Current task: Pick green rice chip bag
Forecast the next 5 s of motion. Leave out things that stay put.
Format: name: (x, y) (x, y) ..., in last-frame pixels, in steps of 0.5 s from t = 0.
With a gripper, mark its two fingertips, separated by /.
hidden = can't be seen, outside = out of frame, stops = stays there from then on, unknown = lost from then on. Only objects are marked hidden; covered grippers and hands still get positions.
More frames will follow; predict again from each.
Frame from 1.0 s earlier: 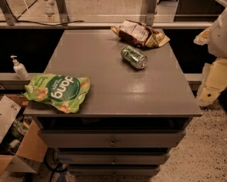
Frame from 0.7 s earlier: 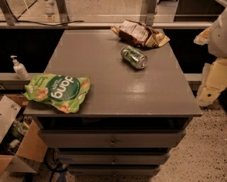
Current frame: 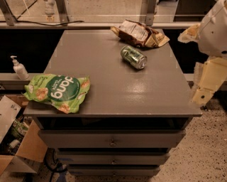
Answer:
green rice chip bag: (58, 92) (58, 92) (58, 92) (58, 92) (58, 92) (58, 92) (57, 91) (56, 90) (55, 89) (55, 87) (54, 85)
robot gripper: (178, 39)/(193, 105) (157, 37)/(178, 112) (157, 36)/(177, 112) (132, 46)/(146, 116) (104, 55)/(113, 119) (90, 56)/(98, 119) (78, 58)/(84, 118) (68, 60)/(71, 116) (57, 63)/(59, 114) (48, 67)/(48, 115) (46, 70)/(44, 111)

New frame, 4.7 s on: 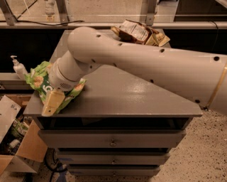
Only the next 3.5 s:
green rice chip bag: (55, 87) (53, 84) (55, 81) (59, 78) (64, 74) (66, 66) (65, 58) (64, 53)
robot gripper: (47, 68)/(46, 115) (46, 71)/(43, 109) (47, 74)/(44, 100) (51, 73)/(48, 91) (56, 67)/(53, 83) (59, 57)/(56, 73) (63, 49)/(58, 65) (65, 44)/(59, 60)

